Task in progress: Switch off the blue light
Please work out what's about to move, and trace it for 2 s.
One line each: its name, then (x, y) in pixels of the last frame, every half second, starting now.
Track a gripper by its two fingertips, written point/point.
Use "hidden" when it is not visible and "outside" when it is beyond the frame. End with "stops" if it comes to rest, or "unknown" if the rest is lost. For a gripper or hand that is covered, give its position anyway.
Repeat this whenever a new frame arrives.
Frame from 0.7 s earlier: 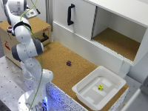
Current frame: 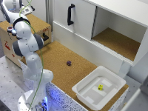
gripper: (18, 18)/(11, 21) (16, 20)/(11, 22) (14, 23)/(13, 23) (14, 25)/(14, 25) (14, 27)/(14, 27)

